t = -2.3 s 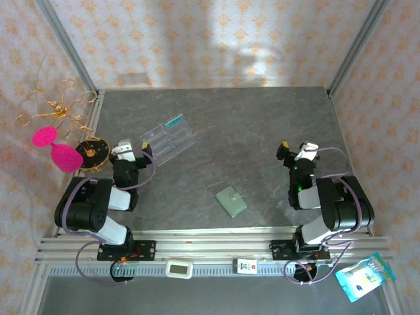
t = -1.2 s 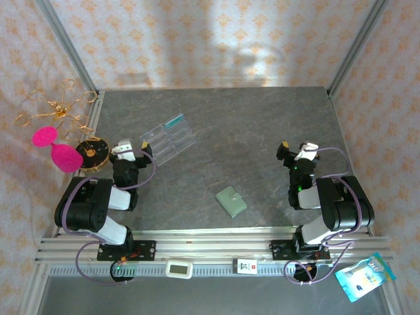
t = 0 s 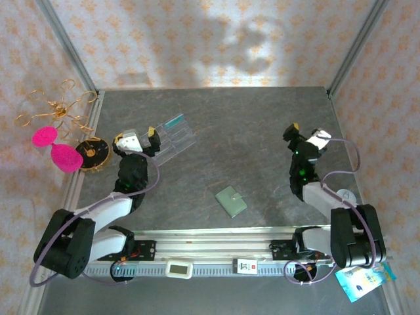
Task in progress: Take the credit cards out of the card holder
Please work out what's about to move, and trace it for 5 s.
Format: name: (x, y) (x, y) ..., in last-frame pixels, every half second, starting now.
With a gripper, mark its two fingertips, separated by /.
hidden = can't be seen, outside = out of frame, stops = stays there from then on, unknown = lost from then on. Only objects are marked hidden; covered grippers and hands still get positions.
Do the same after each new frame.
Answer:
clear acrylic card stand: (168, 140) (168, 140) (168, 140) (168, 140) (183, 145) (198, 150) (213, 155) (217, 161) stops
teal credit card: (174, 121) (174, 121) (174, 121) (174, 121) (191, 128) (208, 134) (225, 140) (230, 145) stops
robot's left gripper: (123, 134)/(149, 128) (117, 137)/(129, 126) (137, 135)/(146, 129) (144, 138)/(154, 132) (146, 138)/(156, 132) (147, 140)/(157, 134) (154, 144)/(163, 138) (157, 150)/(167, 145) (160, 154)/(170, 148) (161, 152)/(171, 147) (163, 153)/(174, 148)
robot's right gripper: (297, 126)/(317, 139) (246, 130)/(259, 134) (200, 140)/(208, 139) (190, 136)/(196, 135) (191, 136)/(193, 136) (210, 147)/(211, 147) (238, 163)/(239, 163) (239, 166)/(247, 168) (230, 152)/(230, 152) (227, 143)/(227, 143) (224, 144)/(230, 144)

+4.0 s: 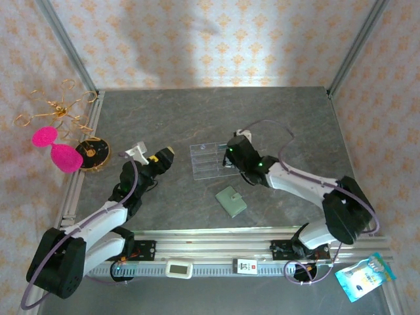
green card holder: (231, 201) (231, 201) (231, 201) (231, 201) (231, 201) (231, 201) (231, 201) (231, 201) (227, 201) (218, 181) (208, 166)
robot's left gripper: (160, 154)/(170, 148) (161, 152)/(171, 147) (162, 153)/(173, 148) (167, 155)/(179, 150) (163, 154)/(176, 149) (163, 155)/(175, 151) (191, 175)/(201, 175) (215, 198)/(218, 199) (217, 199)/(219, 200) (204, 183)/(213, 184) (193, 163)/(200, 165)
robot's right gripper: (231, 152)/(231, 152) (227, 143)/(227, 143) (224, 144)/(230, 144) (223, 179)/(229, 178) (215, 175)/(219, 175) (208, 171)/(214, 170) (230, 186)/(240, 186) (237, 201)/(246, 202) (238, 202)/(239, 202) (228, 185)/(228, 185) (220, 163)/(220, 163)

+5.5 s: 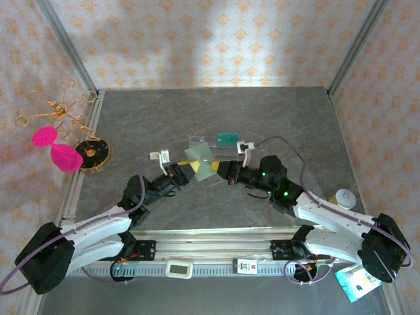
green card holder: (201, 161) (204, 157) (202, 161) (205, 168) (209, 175) (213, 189) (211, 195) (210, 193) (213, 193) stops
robot's left gripper: (197, 161)/(199, 162) (200, 158)/(200, 158) (199, 160)/(199, 160) (198, 162)/(198, 162) (201, 164)/(201, 165) (210, 189)/(211, 189) (193, 179)/(203, 177) (189, 176)/(198, 175) (203, 183)/(207, 183) (203, 181)/(208, 182) (174, 173)/(192, 171)
robot's right gripper: (213, 164)/(213, 164) (216, 154)/(223, 155) (203, 156)/(212, 155) (207, 158)/(208, 157) (223, 163)/(223, 163) (229, 190)/(229, 190) (217, 185)/(217, 185) (226, 182)/(226, 182) (244, 192)/(249, 193) (225, 175)/(232, 175) (199, 186)/(214, 183)

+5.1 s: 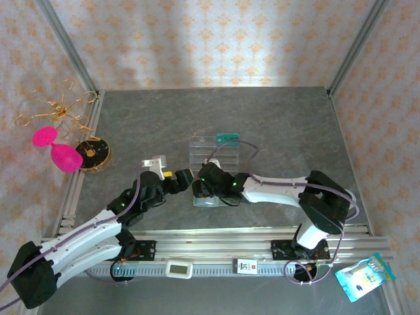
teal credit card: hidden hidden hidden (204, 198) (208, 198) (211, 198) (212, 198) stops
robot's left gripper: (171, 172)/(190, 170) (166, 172)/(184, 170) (174, 176)/(184, 175) (193, 183)/(193, 183) (205, 191)/(205, 191) (207, 191)/(207, 191) (208, 191)/(208, 191) (228, 194)/(228, 194) (230, 198)/(230, 198) (229, 197)/(229, 197) (212, 193)/(212, 193)
robot's right gripper: (197, 187)/(213, 184) (199, 194)/(216, 189) (206, 191)/(212, 190) (212, 192)/(212, 192) (212, 193)/(216, 193) (231, 194)/(239, 194) (226, 176)/(232, 176) (236, 179)/(242, 180) (235, 189)/(235, 189) (235, 200)/(235, 200) (233, 199)/(233, 199)

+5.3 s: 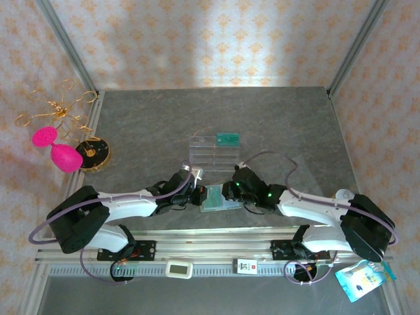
teal credit card: (215, 198) (215, 198) (215, 198) (218, 197) (218, 197) (218, 196) (218, 165) (218, 126) (221, 109) (222, 126) (224, 133)
robot's left gripper: (207, 192)/(207, 192) (204, 194)/(204, 194) (204, 194)/(204, 194) (202, 192)/(202, 192) (212, 195)/(212, 195) (213, 195)/(213, 195) (212, 193)/(212, 193) (205, 175)/(212, 175) (193, 166)/(200, 166) (187, 158)/(195, 158) (185, 153)/(193, 154)
robot's right gripper: (224, 189)/(226, 189) (217, 191)/(221, 192) (218, 194)/(220, 194) (224, 195)/(224, 195) (222, 195)/(224, 196) (222, 195)/(222, 195) (232, 182)/(232, 182) (223, 123)/(223, 123) (226, 108)/(226, 108) (224, 124)/(224, 124) (229, 131)/(229, 131)

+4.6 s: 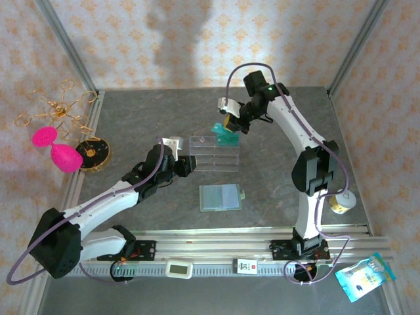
robot's left gripper: (186, 157)/(194, 158) (185, 154)/(193, 155) (184, 154)/(193, 155) (185, 154)/(193, 155) (183, 159)/(192, 159) (179, 169)/(186, 168) (177, 174)/(184, 173) (182, 178)/(186, 178) (196, 192)/(196, 192) (218, 196)/(218, 196) (217, 195)/(218, 195)
robot's right gripper: (225, 127)/(225, 127) (229, 131)/(229, 131) (230, 132)/(230, 132) (228, 137)/(229, 129) (210, 126)/(214, 118) (204, 184)/(212, 180) (202, 197)/(211, 192) (207, 194)/(207, 194) (206, 194)/(206, 194) (217, 182)/(225, 182) (223, 180)/(228, 180)

